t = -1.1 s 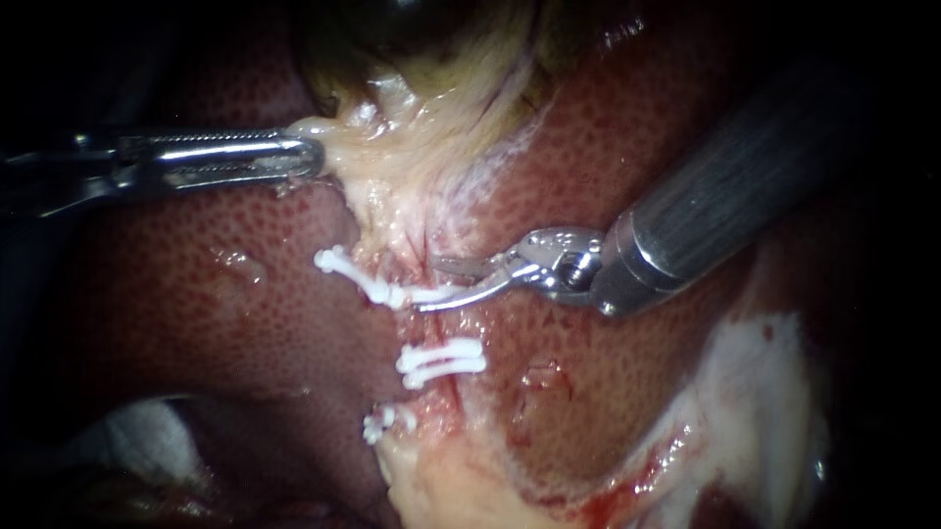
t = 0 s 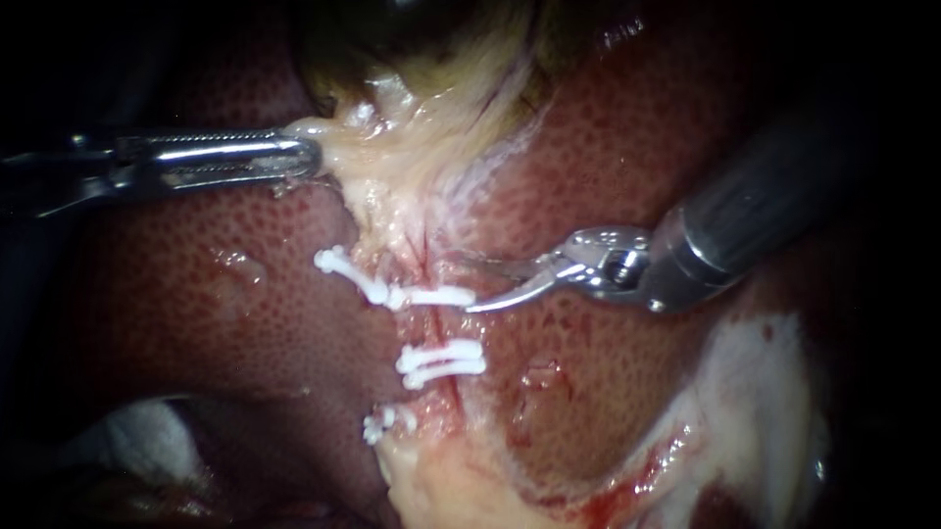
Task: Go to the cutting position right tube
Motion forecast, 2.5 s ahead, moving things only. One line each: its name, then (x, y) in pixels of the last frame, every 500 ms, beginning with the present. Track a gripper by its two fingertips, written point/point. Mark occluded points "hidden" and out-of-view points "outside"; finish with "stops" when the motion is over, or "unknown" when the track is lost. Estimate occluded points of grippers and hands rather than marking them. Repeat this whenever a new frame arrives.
right gripper: (466, 310)/(460, 260) (456, 336)/(455, 286) (446, 361)/(449, 313) (426, 374)/(429, 324) (399, 378)/(400, 326) (371, 382)/(370, 327)

